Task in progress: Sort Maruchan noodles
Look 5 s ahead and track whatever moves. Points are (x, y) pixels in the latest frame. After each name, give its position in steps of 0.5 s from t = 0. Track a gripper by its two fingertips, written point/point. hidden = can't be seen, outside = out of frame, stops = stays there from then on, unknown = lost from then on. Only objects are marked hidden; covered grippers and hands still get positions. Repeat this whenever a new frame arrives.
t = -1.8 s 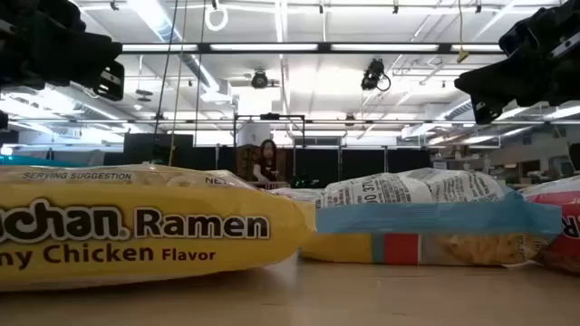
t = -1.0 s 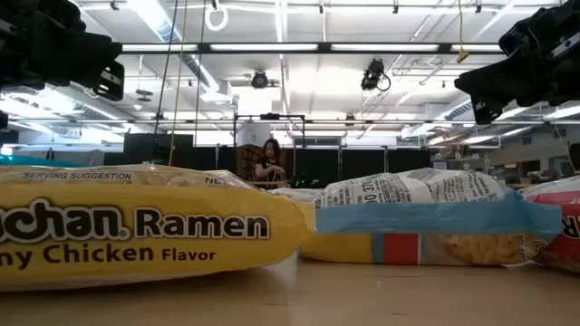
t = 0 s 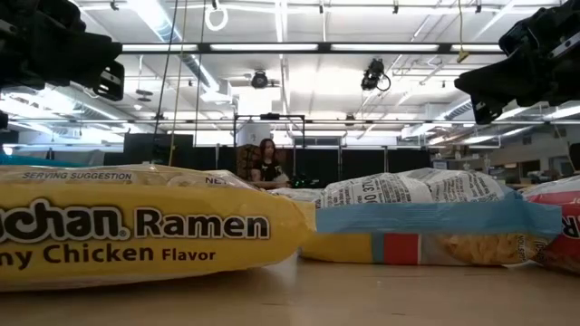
robot's right gripper: (458, 81)/(454, 85) (458, 81)/(454, 85) (453, 78)/(449, 82) (443, 37)/(441, 43) (419, 68)/(418, 69) (510, 148)/(499, 142) (502, 178)/(501, 171) (442, 205)/(444, 201) (490, 190)/(490, 182) (419, 175)/(418, 172) (465, 197)/(440, 190)

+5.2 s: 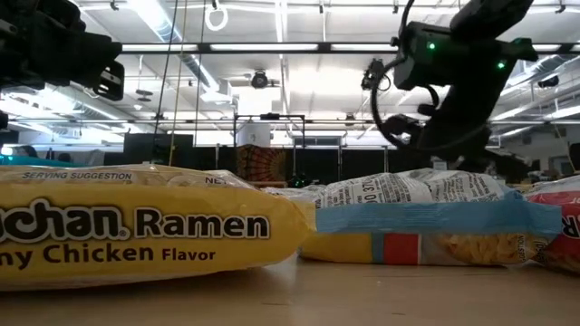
red ramen packet: hidden hidden (384, 172) (403, 144) (420, 154) (419, 167) (417, 180) (415, 183) stops
robot's left gripper: (123, 50)/(115, 45) (123, 49)/(115, 45) (123, 49)/(115, 44) (123, 49)/(115, 44) (123, 49)/(115, 44) (123, 49)/(115, 44) (123, 49)/(115, 44) (123, 49)/(115, 44) (123, 49)/(115, 44) (120, 6)/outside outside
robot's right gripper: (439, 200)/(417, 189) (433, 212)/(414, 201) (385, 162)/(385, 161) (401, 125)/(402, 125) (417, 139)/(417, 139) (416, 158)/(416, 158) (412, 170)/(415, 170) (442, 156)/(449, 155) (427, 171)/(433, 171) (425, 136)/(427, 137) (465, 54)/(441, 65)

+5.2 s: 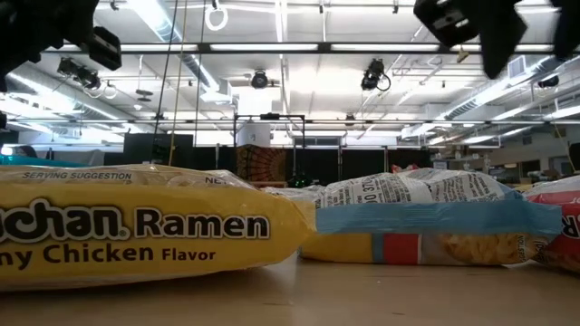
red ramen packet: (575, 225) (575, 227) (567, 207) (545, 88) hidden (405, 13) (422, 98) (455, 190) (478, 201) (477, 201) (464, 189)
robot's right gripper: (560, 57)/(492, 76) outside outside outside outside outside (431, 87)/(431, 87) (446, 174)/(446, 173) (497, 169)/(456, 164) (492, 211)/(447, 201) (453, 205)/(447, 203)

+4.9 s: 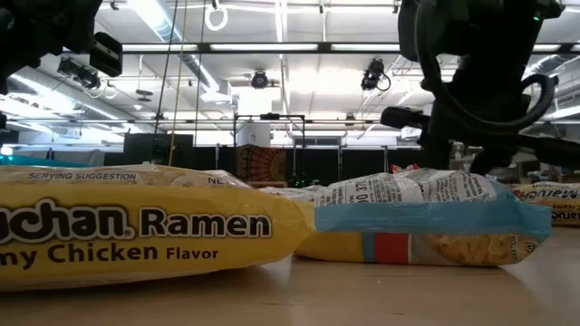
red ramen packet: (413, 183) hidden hidden hidden (413, 183) (410, 182) (401, 180) (401, 180) (401, 180) (398, 180) (384, 178)
red ramen packet: (473, 201) (428, 141) (428, 147) (429, 153) (430, 159) (428, 169) (426, 167) (436, 172) (436, 172) (433, 172) (417, 172)
robot's left gripper: outside outside outside outside outside outside (138, 6)/outside (207, 22)/(205, 15) (268, 45)/(268, 41) (315, 102)/(317, 99) (357, 135)/(359, 133)
robot's right gripper: (460, 211)/(442, 205) (402, 126)/(402, 126) (418, 109)/(418, 109) (428, 140)/(428, 140) (431, 141)/(431, 140) (425, 162)/(425, 162) (414, 159)/(416, 158) (417, 150)/(422, 148) (423, 147)/(428, 145) (463, 165)/(465, 157) (433, 190)/(436, 180)

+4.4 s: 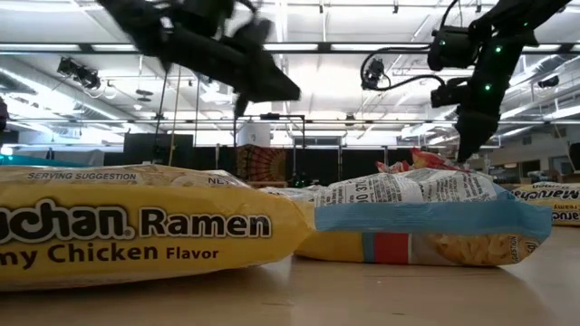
red ramen packet: (401, 180) (387, 178) (373, 176) (361, 175) (359, 174) (357, 173) (354, 173) (352, 173) stops
red ramen packet: (436, 172) (420, 172) (405, 173) (392, 173) (390, 172) (388, 171) (384, 171) (378, 172) stops
robot's left gripper: (301, 98)/(303, 94) (355, 130)/(358, 127) (328, 157)/(330, 156) (343, 179)/(345, 179) (345, 190)/(348, 191) (344, 187)/(346, 187) (355, 151)/(358, 151) (350, 126)/(353, 125) (333, 70)/(335, 67) (334, 44)/(335, 40) (339, 26)/(340, 22)
robot's right gripper: (461, 162)/(462, 154) (439, 184)/(442, 174) (421, 202)/(414, 195) (420, 192)/(407, 187) (391, 205)/(381, 199) (411, 199)/(402, 194) (396, 175)/(389, 173) (403, 176)/(395, 172) (515, 116)/(477, 125) outside outside

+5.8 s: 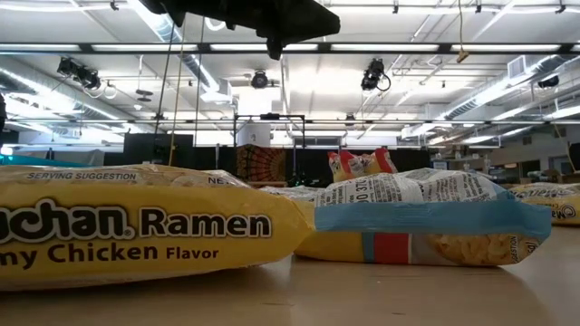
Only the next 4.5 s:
red ramen packet: hidden (576, 216) (567, 218) (552, 215) (526, 188) (480, 139) (442, 141) (417, 157) (404, 164) (401, 169)
yellow ramen packet: (549, 204) (541, 204) (539, 204) (537, 205) hidden (536, 206) stops
robot's left gripper: (338, 29)/(340, 24) (338, 31)/(339, 27) (336, 37)/(337, 33) (338, 30)/(339, 26) (308, 20)/(309, 17) (286, 89)/(287, 87) (291, 148)/(293, 148) (311, 187)/(313, 187) (337, 183)/(338, 185) (331, 189)/(332, 190)
robot's right gripper: outside outside outside outside outside (480, 102)/(480, 102) (449, 109)/(449, 109) (418, 148)/(418, 148) (383, 150)/(383, 150) (394, 165)/(393, 165)

